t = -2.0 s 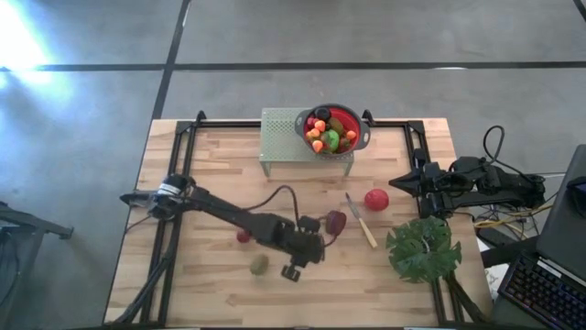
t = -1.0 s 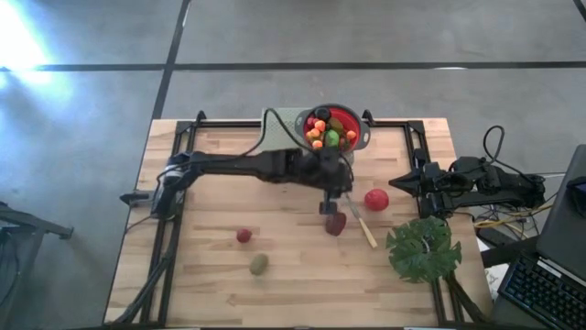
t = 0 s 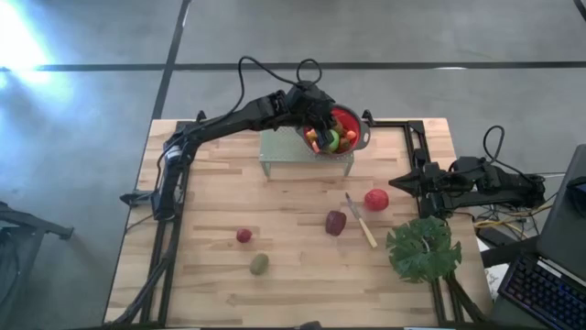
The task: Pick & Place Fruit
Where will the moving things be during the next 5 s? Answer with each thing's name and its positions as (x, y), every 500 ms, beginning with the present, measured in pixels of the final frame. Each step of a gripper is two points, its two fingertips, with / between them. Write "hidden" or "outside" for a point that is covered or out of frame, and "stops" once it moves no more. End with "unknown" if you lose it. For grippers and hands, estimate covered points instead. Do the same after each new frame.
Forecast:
robot's left gripper: (330, 113)/(334, 120) (322, 115)/(326, 126) (282, 154)/(285, 165) (267, 192)/(268, 203) (253, 210)/(253, 221) (242, 221)/(242, 231) (244, 224)/(243, 234) stops
robot's right gripper: (388, 183)/(388, 183) (388, 183)/(388, 183) (388, 183)/(388, 183) (388, 183)/(388, 183) (388, 183)/(388, 183) (388, 183)/(388, 183) (388, 183)/(388, 183) (388, 183)/(388, 183) (390, 177)/(390, 177) (377, 187)/(377, 187) (382, 194)/(383, 187)

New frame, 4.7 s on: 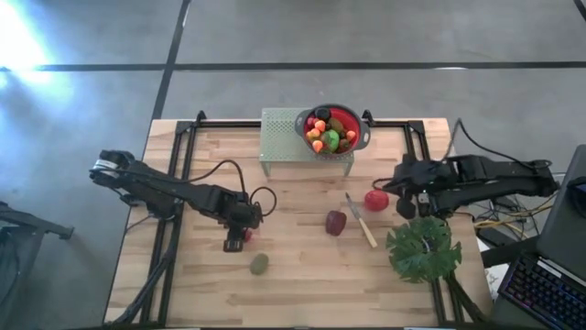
red pomegranate: (376, 200) (376, 200) (376, 200) (376, 200) (376, 200) (376, 200) (376, 200) (375, 199) (374, 199) (373, 195) (369, 177)
robot's right gripper: (382, 189)/(382, 188) (381, 192)/(385, 179) (381, 198)/(388, 176) (378, 194)/(390, 176) (374, 202)/(384, 184) (374, 207)/(382, 186) (375, 209)/(381, 189) (375, 212)/(381, 191) (372, 210)/(377, 194) (373, 208)/(377, 192) (368, 191)/(370, 172)

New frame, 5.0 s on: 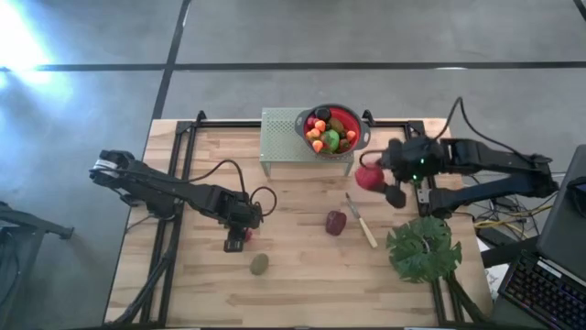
red pomegranate: (369, 177) (350, 128) (343, 119) stops
robot's right gripper: (368, 191)/(370, 172) (347, 142)/(355, 123) (342, 130)/(351, 113) (339, 128)/(350, 110) (340, 125)/(351, 107) (339, 130)/(347, 112) (343, 118)/(353, 98) (348, 143)/(351, 118) (338, 165)/(339, 139) (333, 184)/(326, 158) (343, 201)/(332, 178)

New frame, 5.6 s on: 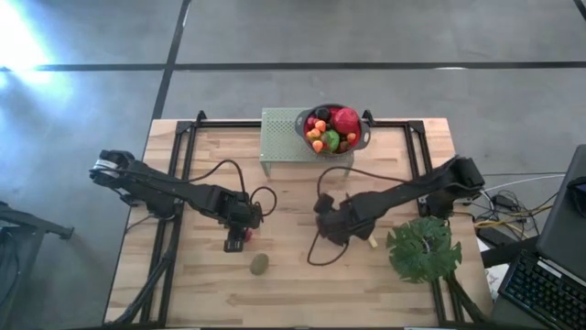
robot's right gripper: (346, 222)/(326, 210) (345, 226)/(324, 215) (343, 224)/(323, 213) (343, 221)/(330, 214) (335, 221)/(322, 212) (332, 213)/(322, 198) (343, 156)/(348, 137) (341, 141)/(349, 124) (342, 144)/(348, 129) (350, 147)/(358, 129) (353, 144)/(361, 125)

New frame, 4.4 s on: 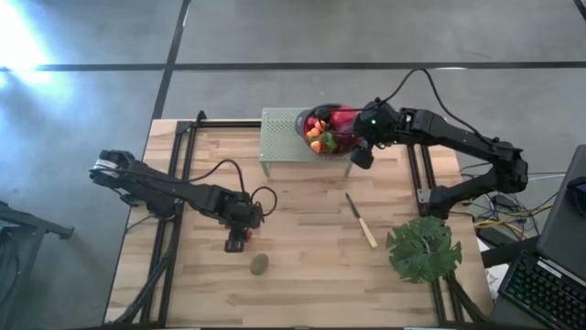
robot's left gripper: (249, 224)/(248, 234) (249, 224)/(248, 234) (249, 224)/(248, 234) (249, 224)/(248, 234) (251, 224)/(250, 234) (258, 227)/(259, 237) (268, 250)/(271, 259) (265, 278)/(268, 292) (260, 272)/(264, 281) (254, 259)/(264, 274) (257, 259)/(266, 272)
robot's right gripper: (350, 146)/(357, 128) (352, 146)/(360, 126) (350, 160)/(353, 142) (349, 190)/(349, 174) (350, 194)/(349, 180) (350, 192)/(349, 181) stops

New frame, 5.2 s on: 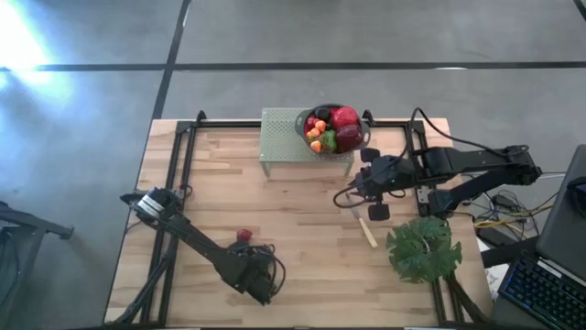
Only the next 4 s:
brown-green kiwi: hidden hidden (298, 260) (302, 256) (307, 250) (312, 244) (316, 230) (321, 213) (323, 204)
robot's left gripper: (259, 260)/(266, 271) (263, 256)/(269, 267) (295, 257)/(298, 270) (307, 250)/(309, 264) (309, 243)/(311, 256) (314, 240)/(315, 253) (321, 215)/(323, 230) (321, 197)/(325, 211) (323, 190)/(328, 204)
robot's right gripper: (351, 192)/(350, 185) (346, 215)/(345, 212) (340, 232)/(340, 232) (339, 230)/(339, 230) (341, 233)/(337, 226) (340, 236)/(334, 223) (338, 236)/(331, 217) (329, 220)/(324, 200) (326, 212)/(323, 196)

